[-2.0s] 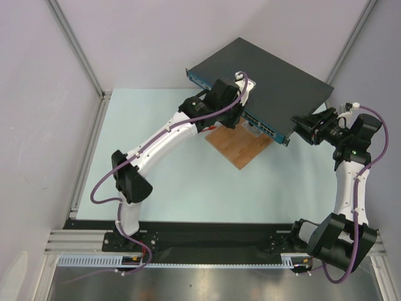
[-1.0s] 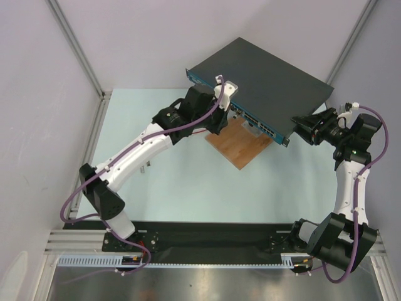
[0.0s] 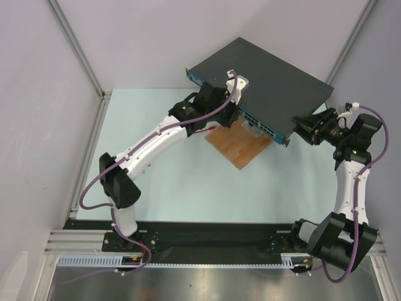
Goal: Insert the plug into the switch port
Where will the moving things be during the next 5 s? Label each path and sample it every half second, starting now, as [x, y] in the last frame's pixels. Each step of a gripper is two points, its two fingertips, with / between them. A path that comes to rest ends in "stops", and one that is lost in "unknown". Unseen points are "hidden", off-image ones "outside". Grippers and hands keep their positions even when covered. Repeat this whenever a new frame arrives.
small metal transceiver plug: [142, 167] [142, 167] hidden hidden hidden [142, 167] [142, 167] [142, 167] [141, 164] [161, 142] [186, 119]
robot's left gripper: [237, 117]/[237, 117] [238, 117]/[238, 117] [238, 117]/[238, 117] [239, 116]/[239, 116] [225, 123]/[233, 129] [157, 135]/[173, 146] [138, 159]/[144, 161] [140, 161]/[144, 162] [141, 163]/[141, 163] [161, 117]/[161, 117] [186, 111]/[186, 111]
robot's right gripper: [293, 119]/[293, 127] [293, 119]/[293, 127] [293, 119]/[294, 127] [293, 119]/[294, 126] [293, 120]/[294, 127] [300, 121]/[305, 133] [317, 125]/[328, 133] [304, 130]/[321, 134] [296, 123]/[314, 125] [254, 121]/[268, 115] [201, 131]/[208, 121]

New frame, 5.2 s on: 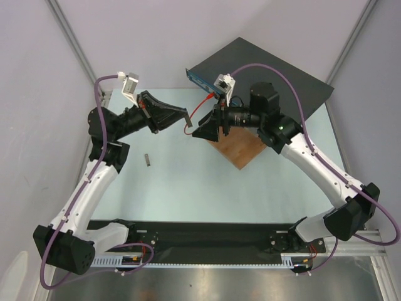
small metal transceiver plug: [189, 120] [190, 121] [196, 148] [199, 161] [200, 158] [201, 157] [202, 156] [202, 149] [209, 134] [223, 131] [235, 128]
robot's left gripper: [187, 111]/[187, 111] [189, 115]/[189, 116] [176, 111]/[184, 122] [178, 148]/[186, 159] [186, 155]/[193, 166] [193, 158]/[198, 166] [197, 161]/[198, 162] [196, 155]/[197, 157] [203, 141]/[205, 143] [225, 138]/[226, 139] [228, 135]/[229, 137]
robot's right gripper: [193, 132]/[199, 123] [186, 130]/[187, 130] [200, 142]/[200, 141] [206, 154]/[206, 154] [205, 147]/[205, 147] [206, 147]/[206, 147] [206, 149]/[206, 148] [214, 157]/[213, 140] [247, 136]/[268, 113] [288, 119]/[308, 124] [285, 127]/[291, 140]

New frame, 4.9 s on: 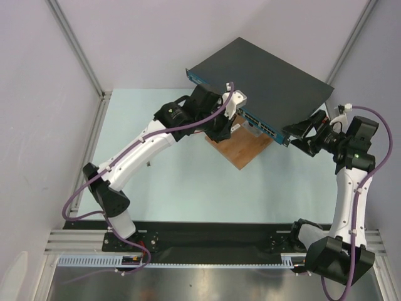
small metal transceiver plug: [234, 128] [237, 124] [238, 119] [238, 118] [239, 118] [239, 117] [239, 117] hidden hidden hidden hidden
robot's left gripper: [228, 135]/[230, 137] [233, 128]/[235, 130] [229, 125]/[231, 127] [231, 125]/[232, 126] [233, 124]/[234, 126] [233, 123]/[235, 125] [233, 122]/[234, 124] [236, 121]/[237, 122] [239, 120]/[241, 121] [244, 116]/[247, 118] [236, 112]/[243, 119]
robot's right gripper: [285, 128]/[292, 140] [286, 124]/[290, 132] [285, 127]/[288, 134] stops

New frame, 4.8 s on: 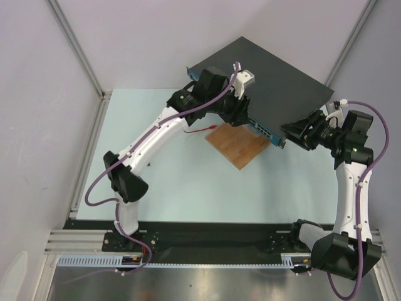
small metal transceiver plug: [147, 160] [147, 160] [147, 160] [147, 160] [147, 160] [147, 160] [147, 160] [147, 160] [147, 160] [146, 159] [153, 130]
robot's left gripper: [241, 114]/[248, 121] [238, 114]/[238, 114] [240, 116]/[240, 116] [240, 117]/[240, 117] [241, 116]/[241, 116] [243, 115]/[243, 115] [238, 113]/[240, 114] [173, 107]/[184, 112] [139, 150]/[149, 150] [145, 158]/[149, 158] [155, 138]/[155, 138]
robot's right gripper: [282, 129]/[286, 135] [282, 129]/[286, 135] [282, 129]/[286, 136] [282, 129]/[286, 136] [282, 129]/[286, 136] [282, 128]/[286, 135] [282, 129]/[286, 135] [282, 128]/[292, 136] [298, 121]/[315, 129] [305, 111]/[324, 117] [271, 105]/[288, 102]

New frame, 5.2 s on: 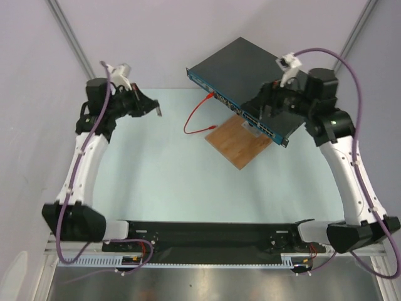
small metal transceiver plug: [159, 110] [167, 108] [173, 107] [175, 110] [186, 132] [192, 149] [195, 159] [196, 159] [195, 156] [212, 146] [235, 134]
robot's left gripper: [158, 104]/[158, 104] [171, 98]/[171, 98] [171, 102]/[171, 102] [172, 104]/[174, 107] [163, 109]/[171, 122] [179, 148]/[182, 164] [189, 156]/[190, 171] [193, 160]/[194, 168] [194, 165]/[195, 166] [201, 150]/[201, 151] [229, 142]/[230, 142]
robot's right gripper: [242, 105]/[257, 98] [187, 117]/[197, 106] [173, 121]/[179, 110] [177, 117]/[177, 116] [195, 141]/[195, 139] [204, 152]/[203, 150] [203, 155]/[203, 154] [203, 157]/[202, 156] [209, 165]/[206, 143] [235, 145]/[248, 122] [270, 111]/[296, 102]

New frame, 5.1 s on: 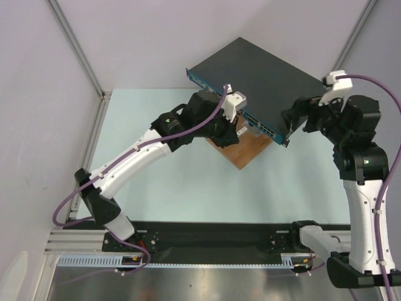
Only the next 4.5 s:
small metal transceiver plug: [241, 131] [245, 126] [245, 121] [245, 119] hidden hidden [245, 119] [245, 119] hidden hidden
robot's left gripper: [237, 139]/[237, 140] [243, 135]/[244, 136] [241, 127]/[242, 128] [242, 126]/[243, 126] [245, 123]/[246, 124] [244, 121]/[249, 123] [226, 120]/[229, 122] [236, 125]/[236, 125] [246, 120]/[246, 120] [247, 119]/[247, 119]
robot's right gripper: [283, 111]/[309, 106] [297, 117]/[312, 126] [288, 119]/[298, 129] [288, 122]/[294, 129] stops

